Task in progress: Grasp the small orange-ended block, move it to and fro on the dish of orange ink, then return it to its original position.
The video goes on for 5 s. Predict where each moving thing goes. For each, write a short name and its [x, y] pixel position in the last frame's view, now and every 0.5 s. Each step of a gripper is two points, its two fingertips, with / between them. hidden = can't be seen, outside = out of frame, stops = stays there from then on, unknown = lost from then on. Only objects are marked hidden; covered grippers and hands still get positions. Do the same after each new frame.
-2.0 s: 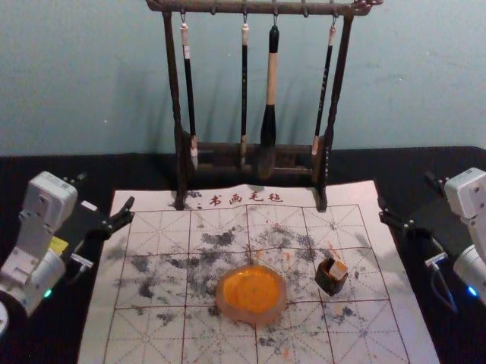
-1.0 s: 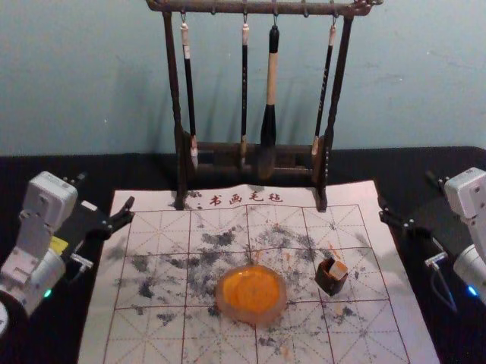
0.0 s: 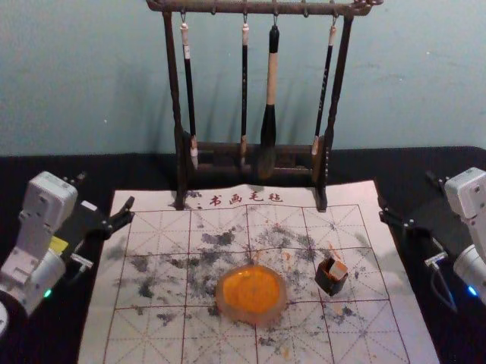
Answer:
robot's right gripper: [383, 197]/[426, 174] [382, 194]/[426, 169] [374, 231]/[414, 200] [349, 275]/[382, 239] [333, 289]/[363, 252] [325, 287]/[355, 250] [325, 284]/[355, 250] [324, 282]/[354, 248] [325, 282]/[355, 248] [328, 276]/[349, 253] [338, 268]/[343, 262]

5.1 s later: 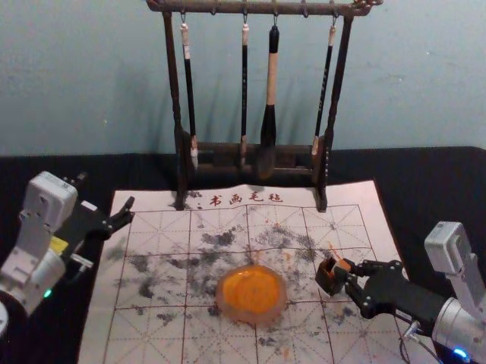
small orange ink block: [336, 273] [336, 273] [338, 267] [340, 253] [326, 244] [299, 258] [280, 276] [265, 291] [258, 295] [252, 297] [247, 293]
robot's right gripper: [339, 268]/[343, 263] [339, 268]/[343, 263] [342, 262]/[345, 258] [348, 243]/[352, 239] [330, 234]/[334, 229] [294, 257]/[297, 251] [275, 273]/[278, 267] [263, 283]/[266, 276] [256, 288]/[259, 282] [250, 292]/[252, 286] [244, 288]/[247, 282]

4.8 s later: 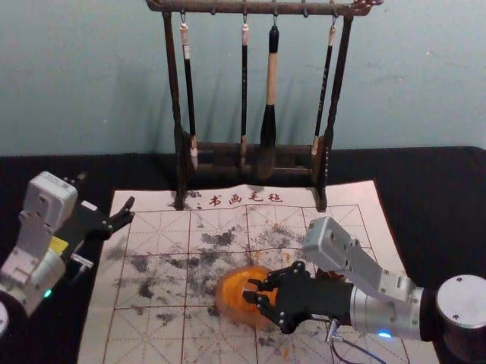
small orange ink block: [249, 296] [245, 290] [252, 283] [260, 277] [267, 270] [270, 277] [267, 290] [260, 297] [252, 294] [249, 286] [255, 274]
robot's right gripper: [246, 290]/[248, 284] [242, 282]/[244, 276] [244, 265]/[246, 259] [252, 259]/[255, 253] [267, 261]/[270, 256] [269, 269]/[272, 264] [266, 282]/[268, 277] [258, 290]/[260, 284] [248, 290]/[250, 284] [244, 279]/[247, 273] [255, 263]/[257, 258]

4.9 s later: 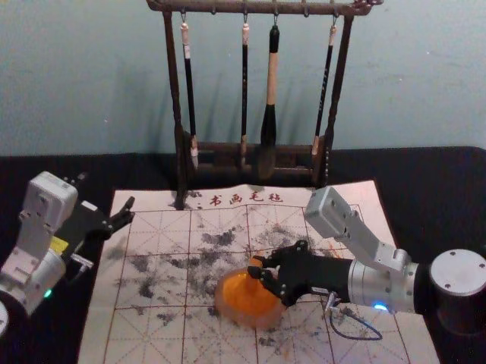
small orange ink block: [253, 275] [266, 272] [264, 290] [253, 292] [244, 290] [246, 279] [258, 273] [269, 283] [268, 292] [264, 285] [260, 278]
robot's right gripper: [252, 266]/[254, 260] [265, 266]/[268, 260] [263, 283]/[266, 277] [252, 289]/[254, 283] [241, 284]/[244, 278] [242, 271]/[245, 265] [259, 262]/[261, 257] [271, 276]/[274, 270] [264, 293]/[266, 287] [253, 291]/[255, 285] [259, 272]/[261, 266]

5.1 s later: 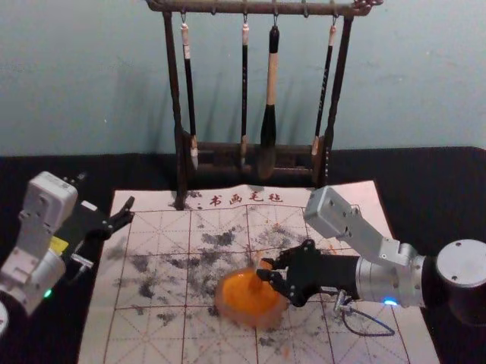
small orange ink block: [260, 277] [270, 277] [284, 269] [299, 258] [333, 246] [349, 255] [345, 260] [342, 264] [339, 268] [337, 270] [336, 271]
robot's right gripper: [262, 270]/[264, 264] [272, 270]/[274, 264] [279, 269]/[281, 263] [301, 256]/[304, 250] [337, 243]/[340, 237] [351, 251]/[354, 246] [348, 256]/[351, 251] [344, 260]/[347, 255] [341, 265]/[344, 260] [339, 266]/[342, 261] [338, 266]/[341, 262]

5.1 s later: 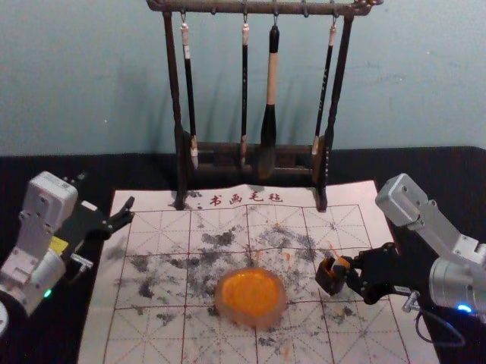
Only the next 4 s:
robot's right gripper: [338, 266]/[341, 262] [338, 266]/[341, 261] [331, 274]/[344, 253] [326, 283]/[350, 245] [325, 283]/[351, 245] [330, 222]/[365, 191] [378, 201]/[424, 178] [388, 218]/[433, 198] [388, 217]/[433, 196]

